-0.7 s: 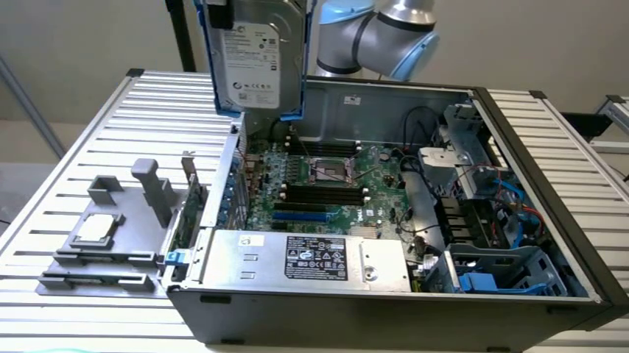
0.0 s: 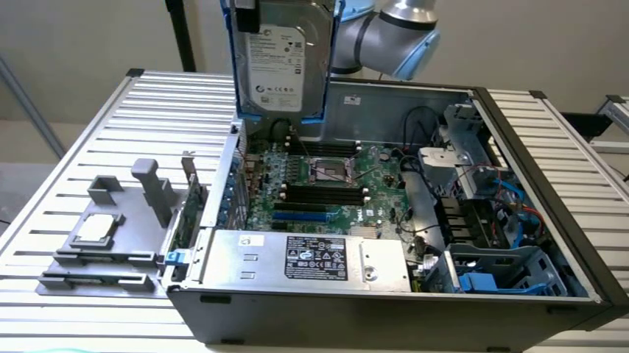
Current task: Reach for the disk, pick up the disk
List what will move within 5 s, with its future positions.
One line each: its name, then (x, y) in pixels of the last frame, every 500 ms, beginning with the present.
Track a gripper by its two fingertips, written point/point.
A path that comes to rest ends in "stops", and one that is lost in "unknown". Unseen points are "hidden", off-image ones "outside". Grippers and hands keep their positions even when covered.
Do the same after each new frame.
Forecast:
hard drive in blue caddy: (282, 55) (306, 59) (330, 62) (352, 65) (376, 69) (396, 74) (417, 78) (436, 84) (449, 92) (462, 100) (478, 109)
black gripper: (249, 30)/(251, 24) (274, 35)/(276, 27) (299, 39)/(300, 31) (323, 42)/(323, 34) (347, 46)/(347, 38) (369, 51)/(368, 42) (391, 57)/(390, 48) (410, 64)/(408, 54) (424, 73)/(422, 63) (438, 82)/(436, 72) (455, 93)/(451, 82)

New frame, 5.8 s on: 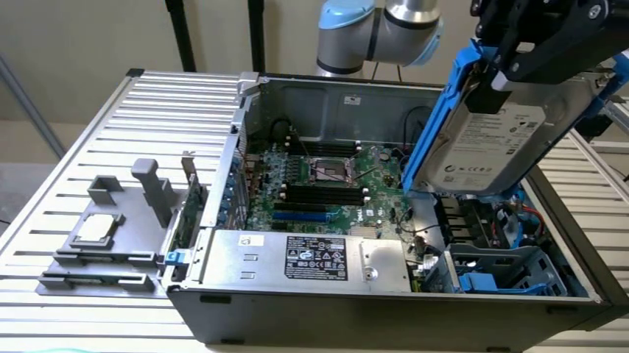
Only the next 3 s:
hard drive in blue caddy: (504, 124) (523, 136) (548, 145) (574, 152) (597, 157) (602, 159) (608, 160)
black gripper: (483, 112)/(478, 99) (506, 124)/(500, 110) (536, 133)/(529, 119) (570, 139)/(560, 125) (598, 144)/(587, 129) (604, 145)/(594, 130) (611, 147)/(600, 132)

